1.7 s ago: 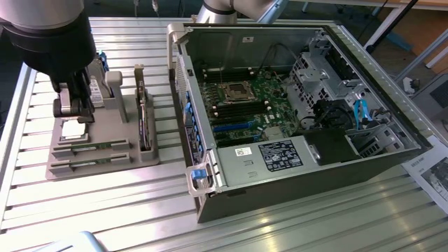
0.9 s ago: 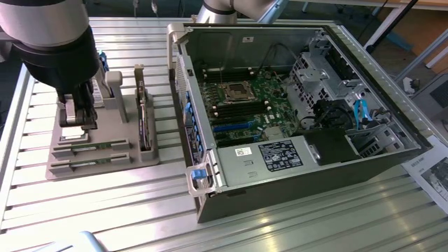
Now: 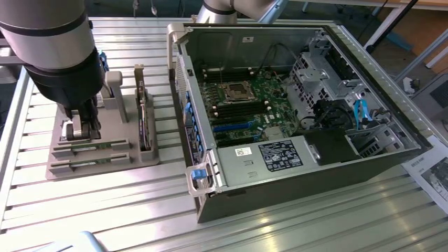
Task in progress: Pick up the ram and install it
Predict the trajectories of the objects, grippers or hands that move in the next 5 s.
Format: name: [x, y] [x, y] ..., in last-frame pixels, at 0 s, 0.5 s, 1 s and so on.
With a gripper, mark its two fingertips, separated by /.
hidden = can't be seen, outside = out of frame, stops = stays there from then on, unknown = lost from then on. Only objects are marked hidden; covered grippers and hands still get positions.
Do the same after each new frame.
black two-finger gripper: [93, 138]/[94, 127] [95, 142]/[97, 131] [97, 146]/[98, 134] [98, 149]/[99, 138] stops

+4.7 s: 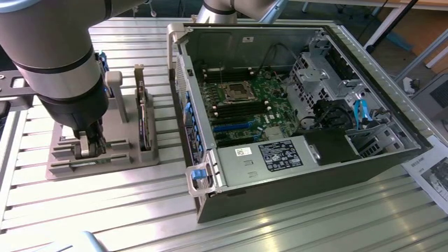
black two-finger gripper: [99, 152]/[100, 141] [99, 152]/[100, 141] [100, 154]/[100, 142] [101, 156]/[101, 144] [102, 158]/[103, 147] [103, 159]/[103, 148] stops

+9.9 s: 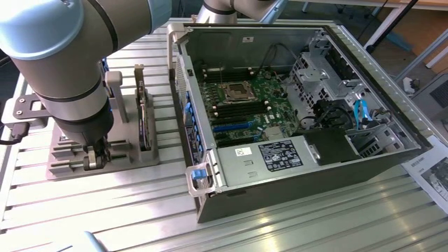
green RAM stick: [90, 162] [90, 162] [90, 162] [90, 162] [90, 161] [90, 161] [89, 160] [88, 159] [87, 157] [86, 155] [85, 153]
black two-finger gripper: [105, 160]/[105, 155] [105, 160]/[105, 156] [105, 160]/[105, 157] [105, 160]/[105, 157] [105, 159]/[105, 156] [104, 159]/[104, 156] [104, 158]/[104, 155] [103, 156]/[103, 154] [102, 155]/[102, 152] [101, 153]/[101, 150] [100, 151]/[100, 148]

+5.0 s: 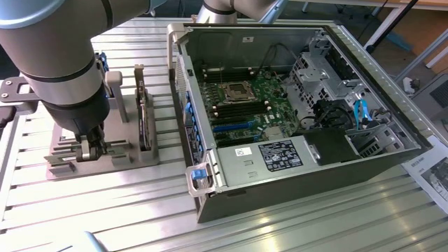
green RAM stick: [85, 153] [83, 152] [82, 150] [80, 147] [78, 145] [76, 142] [74, 139] [71, 135] [67, 130] [63, 124] [60, 120]
black two-finger gripper: [100, 151]/[100, 148] [99, 149]/[99, 147] [98, 147]/[98, 145] [96, 145]/[97, 142] [95, 143]/[95, 140] [93, 140]/[94, 137] [91, 137]/[92, 134] [88, 133]/[89, 130] [85, 127]/[86, 125] [82, 122]/[83, 119] [80, 118]/[81, 115]

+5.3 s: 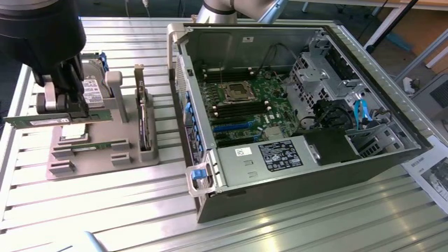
green RAM stick: [58, 118] [54, 114] [49, 110] [45, 106] [47, 104] [50, 103] [53, 102] [55, 100] [65, 99] [76, 99] [87, 98]
black two-finger gripper: [79, 116]/[80, 113] [77, 112]/[77, 109] [74, 107]/[74, 104] [71, 102]/[71, 99] [73, 101]/[73, 98] [75, 100]/[75, 97] [77, 99]/[77, 96] [79, 98]/[79, 95] [87, 97]/[88, 94] [97, 96]/[98, 93] [107, 95]/[108, 92]

